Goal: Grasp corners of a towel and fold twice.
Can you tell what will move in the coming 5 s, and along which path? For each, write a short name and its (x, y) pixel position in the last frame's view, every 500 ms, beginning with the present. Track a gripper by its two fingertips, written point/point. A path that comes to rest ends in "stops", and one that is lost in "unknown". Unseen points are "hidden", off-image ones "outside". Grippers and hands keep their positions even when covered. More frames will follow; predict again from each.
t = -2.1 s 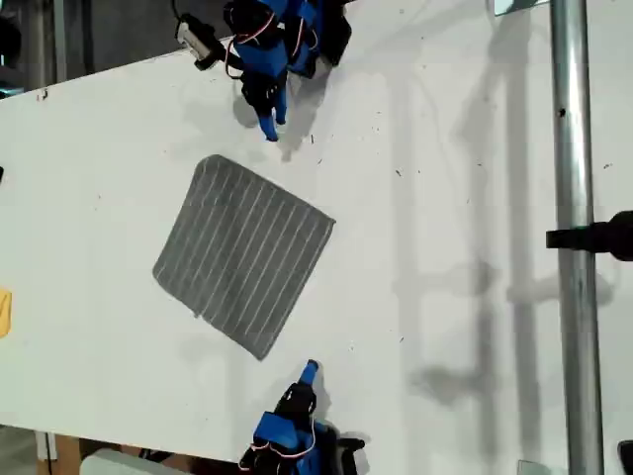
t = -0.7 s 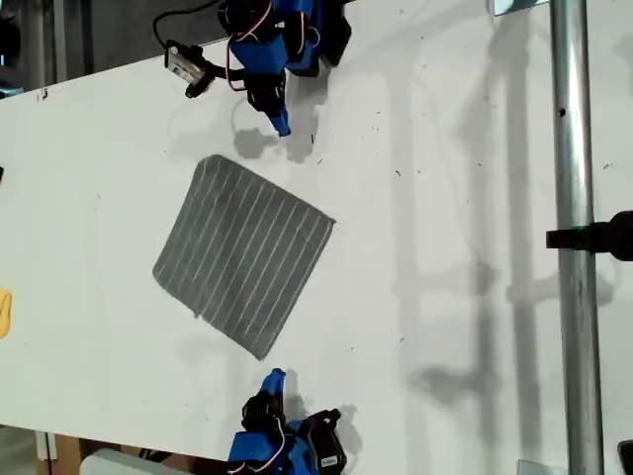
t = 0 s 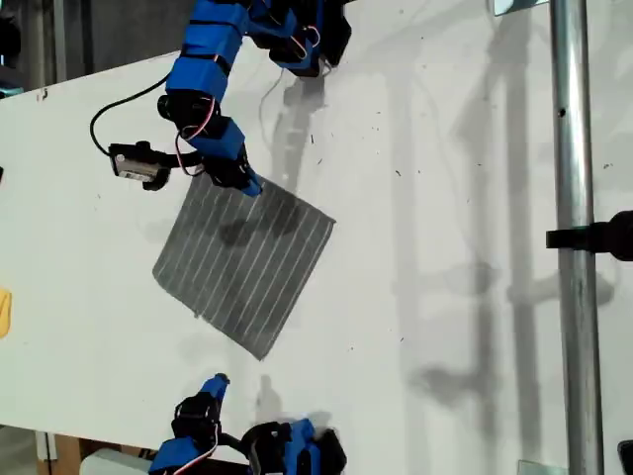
gray striped towel: (242, 252) (242, 252) (242, 252) (242, 253) (242, 253) (242, 253) (242, 254) (240, 255) (266, 254) (299, 252) (290, 246)
robot's left gripper: (223, 375)/(223, 375) (222, 375)/(222, 375) (228, 376)/(228, 376) (228, 377)/(228, 377) (231, 366)/(231, 365) (230, 362)/(233, 338) (256, 350)/(259, 326) (264, 348)/(264, 343) (268, 336)/(268, 335) (339, 337)/(339, 337) (318, 320)/(318, 320)
robot's right gripper: (251, 184)/(251, 185) (279, 197)/(289, 226) (303, 206)/(317, 233) (306, 208)/(307, 211) (306, 209)/(306, 209) (308, 209)/(308, 210) (309, 208)/(309, 209) (310, 206)/(310, 206) (308, 201)/(308, 201) (363, 191)/(363, 192) (322, 181)/(323, 181)

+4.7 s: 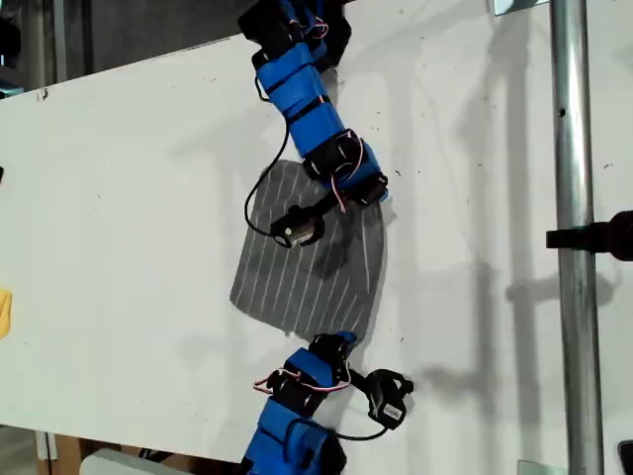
gray striped towel: (310, 251) (279, 243) (249, 236) (250, 238) (254, 242) (256, 247) (256, 253) (256, 253) (255, 257) (264, 241) (274, 223)
robot's left gripper: (351, 339)/(351, 339) (282, 306)/(282, 305) (202, 301)/(202, 300) (247, 299)/(247, 298) (250, 308)/(250, 305) (246, 346)/(246, 330) (290, 358)/(290, 356) stops
robot's right gripper: (369, 190)/(370, 191) (289, 174)/(289, 175) (222, 159)/(222, 160) (271, 162)/(271, 162) (277, 160)/(279, 170) (264, 108)/(262, 144) (291, 100)/(279, 140) (280, 130)/(267, 168) (279, 170)/(270, 204) (269, 145)/(269, 146) (264, 161)/(264, 162)

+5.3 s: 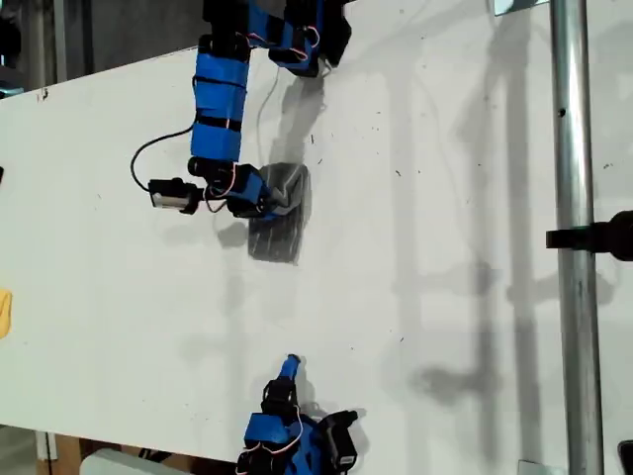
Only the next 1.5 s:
robot's right gripper: (270, 204)/(270, 205) (222, 227)/(220, 254) (227, 149)/(226, 153) (282, 117)/(280, 121)

